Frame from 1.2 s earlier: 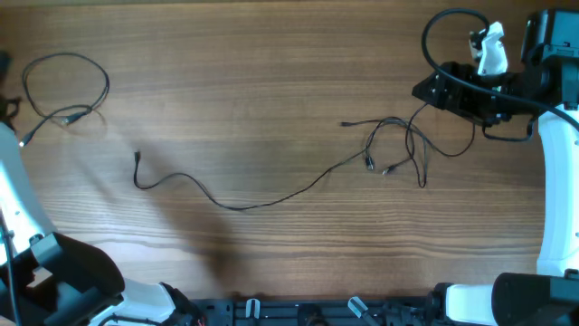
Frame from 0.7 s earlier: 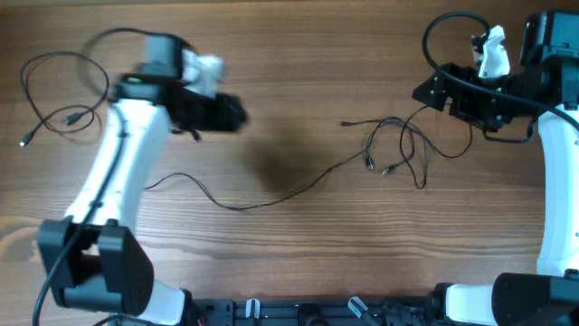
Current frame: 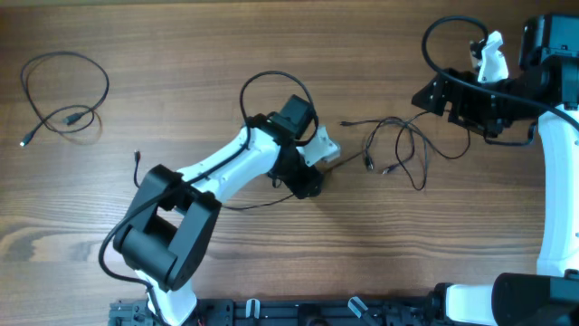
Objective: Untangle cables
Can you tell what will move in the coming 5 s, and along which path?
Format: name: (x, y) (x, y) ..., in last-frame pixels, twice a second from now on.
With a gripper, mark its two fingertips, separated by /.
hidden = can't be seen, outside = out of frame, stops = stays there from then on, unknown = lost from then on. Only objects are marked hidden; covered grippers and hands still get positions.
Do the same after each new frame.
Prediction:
long thin black cable: (288, 174) (248, 123) (208, 72) (155, 53) (78, 98) (32, 131) (46, 137) stops
black USB cable: (416, 140) (354, 141) (292, 142) (251, 143) (251, 144) (251, 145) (251, 145) (251, 145) (215, 129) (177, 112) (137, 106)
robot's left gripper: (308, 180)/(319, 192) (308, 189)/(308, 189) (230, 13)/(230, 13) outside outside outside (152, 69)/(198, 55) (239, 152)/(269, 138) (257, 172)/(263, 167) (247, 158)/(247, 158) (8, 23)/(8, 23)
robot's right gripper: (414, 101)/(448, 117) (415, 105)/(450, 120) (415, 100)/(451, 114) (403, 98)/(439, 109) (403, 98)/(439, 109) (403, 98)/(439, 109) (404, 95)/(440, 106) stops

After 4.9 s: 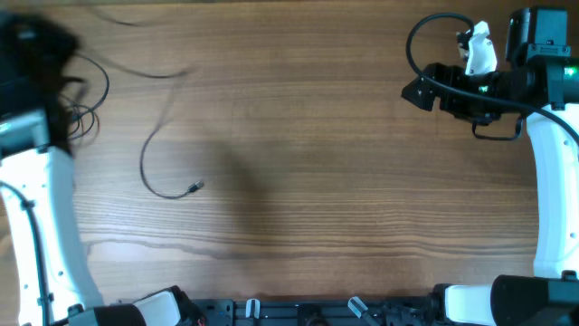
black USB cable: (145, 98) (100, 146) (111, 149) (116, 150) stops
robot's left gripper: (49, 22)/(49, 22) outside (90, 87)/(128, 52) (165, 97)/(208, 74) (165, 97)/(208, 74) (165, 97)/(208, 74) (165, 97)/(208, 74) (165, 97)/(208, 74) (159, 105)/(203, 82) (147, 135)/(198, 137) (166, 166)/(210, 168)
robot's right gripper: (404, 93)/(440, 104) (403, 91)/(439, 104) (374, 115)/(420, 115) (458, 164)/(517, 165) (465, 133)/(536, 126) (412, 162)/(470, 142) (390, 177)/(437, 160) stops

